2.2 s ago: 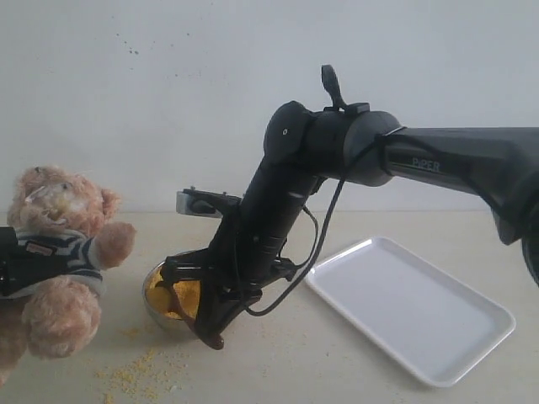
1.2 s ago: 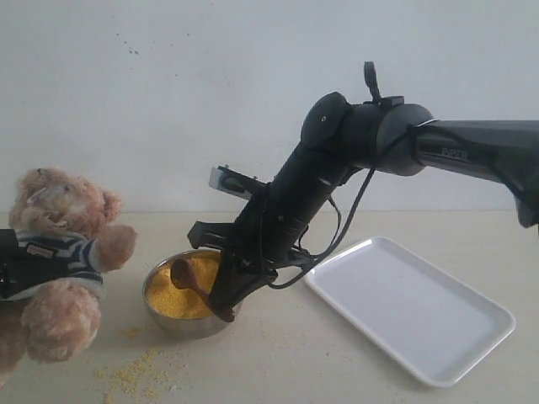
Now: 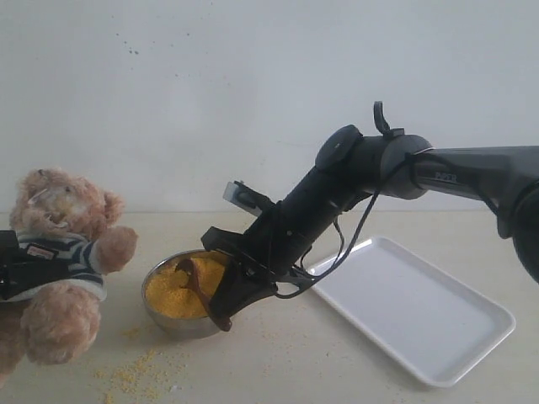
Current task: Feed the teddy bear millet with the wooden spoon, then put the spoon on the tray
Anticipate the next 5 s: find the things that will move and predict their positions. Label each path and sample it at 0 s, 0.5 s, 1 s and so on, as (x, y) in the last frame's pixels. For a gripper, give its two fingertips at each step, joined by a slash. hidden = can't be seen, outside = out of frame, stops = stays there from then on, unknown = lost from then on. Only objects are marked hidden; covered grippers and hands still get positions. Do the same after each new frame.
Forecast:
dark wooden spoon: (200, 293) (205, 292) (210, 291) (215, 282) (221, 284) (223, 286) (221, 262) (223, 245) (215, 232) (201, 233) (168, 236)
teddy bear in striped sweater: (54, 270) (54, 271) (54, 271) (54, 271) (54, 272) (55, 274) (57, 288) (60, 312) (64, 319) stops
robot's left gripper: (53, 295)/(72, 272) (53, 295)/(72, 272) (53, 295)/(72, 272) (52, 295)/(72, 273) (52, 295)/(72, 274) (52, 297)/(72, 276) (53, 299)/(73, 278) (50, 353)/(73, 330) (58, 360)/(79, 336) stops
robot's right gripper: (211, 313)/(216, 314) (220, 313)/(224, 314) (221, 313)/(225, 315) (228, 301)/(232, 303) (228, 284)/(233, 286) (223, 307)/(227, 309) (239, 276)/(243, 279) (236, 268)/(240, 271) (236, 252)/(239, 255) (217, 256)/(220, 259) (183, 262)/(187, 265)

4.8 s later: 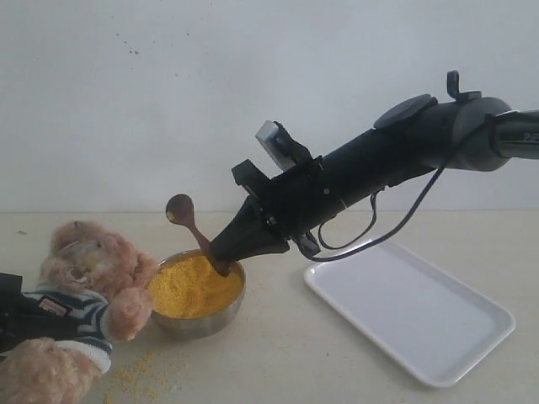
dark wooden spoon: (195, 232) (126, 241) (101, 276) (133, 286) (162, 242) (258, 311) (195, 225) (208, 270) (200, 304) (195, 305) (174, 318)
teddy bear in striped sweater: (66, 317) (66, 317) (66, 315) (67, 317) (67, 315) (61, 297) (57, 271) stops
robot's left gripper: (58, 359)/(79, 335) (58, 359)/(79, 335) (60, 357)/(80, 332) (60, 359)/(81, 334) (61, 355)/(81, 330) (55, 321)/(76, 300) (51, 284)/(72, 271) stops
robot's right gripper: (210, 254)/(214, 257) (145, 263)/(149, 267) (127, 312)/(132, 312) (171, 331)/(176, 328) (201, 283)/(206, 280) (283, 345)/(288, 343) (203, 252)/(209, 254) (219, 301)/(225, 301) (202, 330)/(208, 330) (198, 330)/(204, 331) (167, 343)/(173, 344)

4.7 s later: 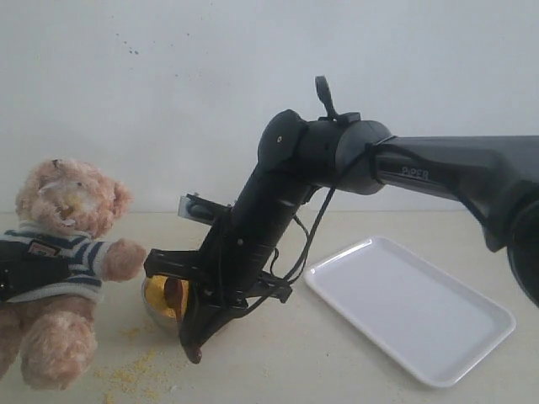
dark wooden spoon: (181, 317) (168, 318) (155, 319) (187, 285) (202, 287) (190, 293) (174, 289) (173, 276) (173, 250) (169, 224) (149, 211)
teddy bear in striped sweater: (57, 271) (56, 271) (54, 271) (52, 263) (48, 262) (46, 263) (46, 263) (46, 263) (50, 293) (55, 314) (59, 317)
robot's left gripper: (51, 284)/(72, 271) (51, 284)/(72, 271) (47, 288)/(68, 272) (45, 288)/(67, 271) (35, 279)/(58, 263) (33, 280)/(57, 264) (34, 279)/(58, 263) (35, 279)/(58, 263) (37, 299)/(60, 281) (38, 347)/(63, 327) (41, 348)/(65, 328)
robot's right gripper: (183, 341)/(189, 341) (163, 342)/(169, 343) (160, 341)/(166, 342) (184, 312)/(189, 314) (214, 305)/(219, 307) (188, 322)/(193, 324) (174, 312)/(178, 315) (172, 299)/(176, 303) (178, 272)/(182, 276) (172, 245)/(176, 249) (154, 233)/(158, 237)

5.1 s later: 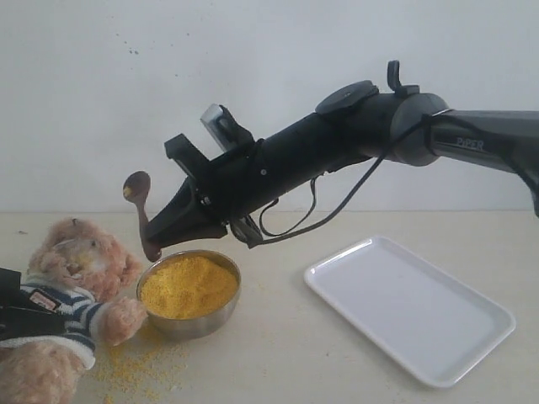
dark wooden spoon: (141, 213) (122, 261) (105, 300) (107, 295) (153, 243) (302, 201) (406, 249) (403, 283) (405, 294) (406, 300) (406, 300)
teddy bear in striped sweater: (59, 317) (59, 317) (59, 317) (59, 317) (59, 317) (59, 317) (59, 317) (59, 317) (57, 318) (56, 314) (59, 304)
robot's left gripper: (41, 348)/(65, 328) (41, 348)/(65, 328) (41, 348)/(65, 328) (41, 348)/(65, 328) (40, 348)/(65, 328) (40, 348)/(65, 328) (40, 348)/(65, 328) (40, 347)/(65, 329) (39, 347)/(63, 330) (31, 339)/(57, 328) (41, 322)/(65, 311)
robot's right gripper: (146, 237)/(150, 241) (103, 271)/(108, 274) (124, 341)/(129, 340) (129, 349)/(134, 345) (173, 284)/(178, 280) (334, 238)/(338, 236) (424, 273)/(428, 274) (414, 320)/(418, 321) (408, 332)/(423, 333) (453, 177)/(453, 178) outside

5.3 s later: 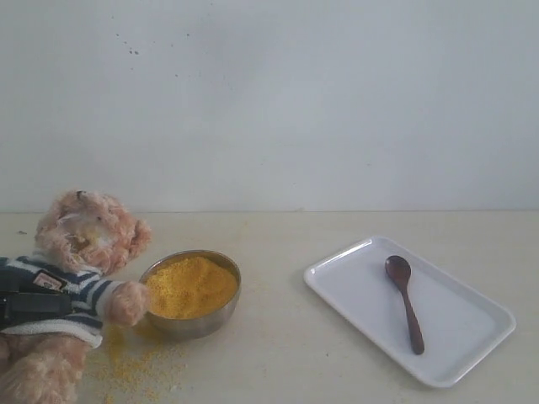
teddy bear in striped sweater: (61, 299) (64, 292) (64, 288) (62, 294) (58, 313) (56, 329) (62, 333) (67, 333) stops
robot's left gripper: (52, 317)/(73, 307) (58, 308)/(78, 299) (60, 304)/(79, 294) (60, 302)/(79, 291) (33, 330)/(58, 317) (35, 365)/(61, 351) (25, 374)/(80, 343) outside/(36, 234) outside outside outside

